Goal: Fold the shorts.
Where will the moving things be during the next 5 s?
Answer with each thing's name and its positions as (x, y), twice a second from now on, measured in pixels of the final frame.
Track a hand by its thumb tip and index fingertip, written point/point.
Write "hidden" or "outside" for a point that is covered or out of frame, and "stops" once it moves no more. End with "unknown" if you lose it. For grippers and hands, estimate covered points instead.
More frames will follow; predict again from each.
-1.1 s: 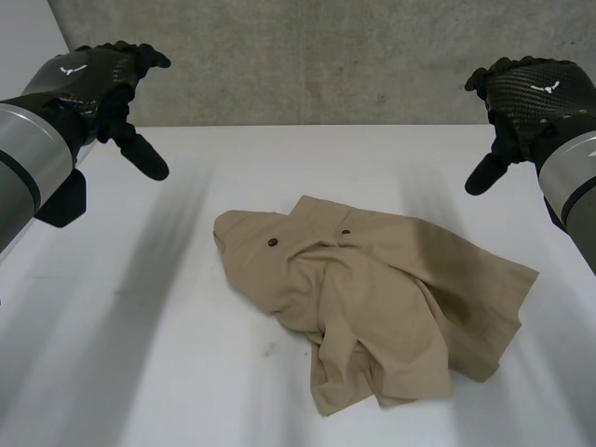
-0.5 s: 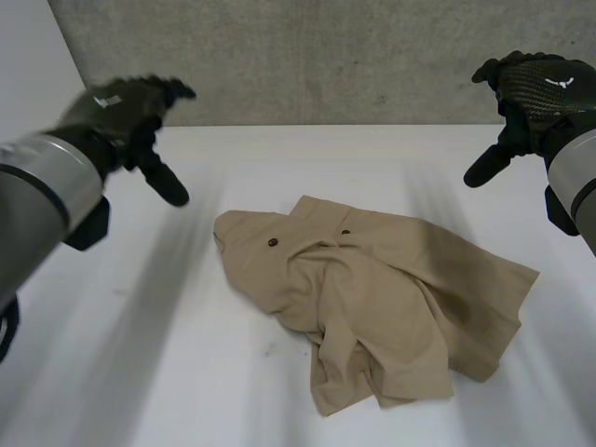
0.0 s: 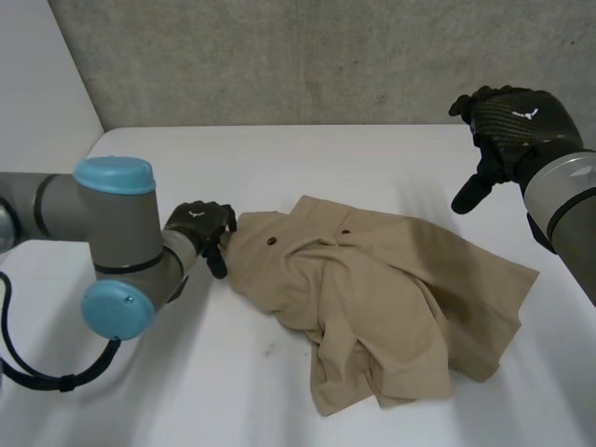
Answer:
khaki shorts: (376, 293) (292, 249) (236, 233) (326, 272) (315, 196) (305, 120) (293, 134) (291, 218) (293, 251) stops
left black-gloved robot hand: (221, 274)/(233, 227) (238, 174)/(240, 138) (307, 188)/(329, 120) (358, 296)/(399, 210) outside outside outside (176, 257)/(187, 205) (153, 335)/(173, 264) (160, 373)/(180, 302) (172, 368)/(190, 312)
right black-gloved robot hand: (457, 209)/(452, 113) (457, 214)/(446, 120) (463, 206)/(452, 112) (472, 201)/(459, 107) outside outside outside (412, 229)/(393, 171) (430, 272)/(405, 205) (420, 271)/(400, 239) (412, 266)/(404, 245)

